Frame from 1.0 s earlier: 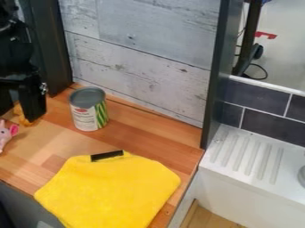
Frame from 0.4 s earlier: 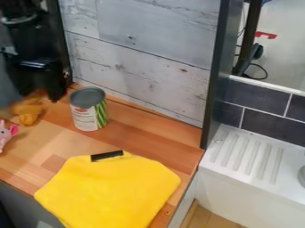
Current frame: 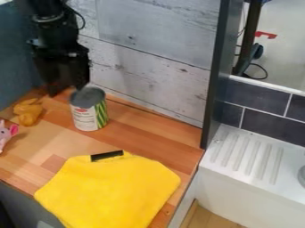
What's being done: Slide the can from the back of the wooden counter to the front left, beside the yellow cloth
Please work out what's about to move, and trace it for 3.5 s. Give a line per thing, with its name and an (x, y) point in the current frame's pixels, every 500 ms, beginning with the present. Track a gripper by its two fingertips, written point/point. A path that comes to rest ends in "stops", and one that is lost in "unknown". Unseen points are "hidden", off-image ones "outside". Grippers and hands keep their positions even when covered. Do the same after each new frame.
green and white tin can: (89, 109) (89, 109) (89, 109) (89, 109) (83, 119) (53, 139) (35, 148) (28, 152)
black robot gripper: (52, 96)/(80, 89) (74, 81)/(100, 85) (82, 78)/(106, 84) (86, 84)/(110, 91) (82, 104)/(105, 111) (55, 120)/(78, 127) (38, 119)/(63, 127) (35, 96)/(62, 104)

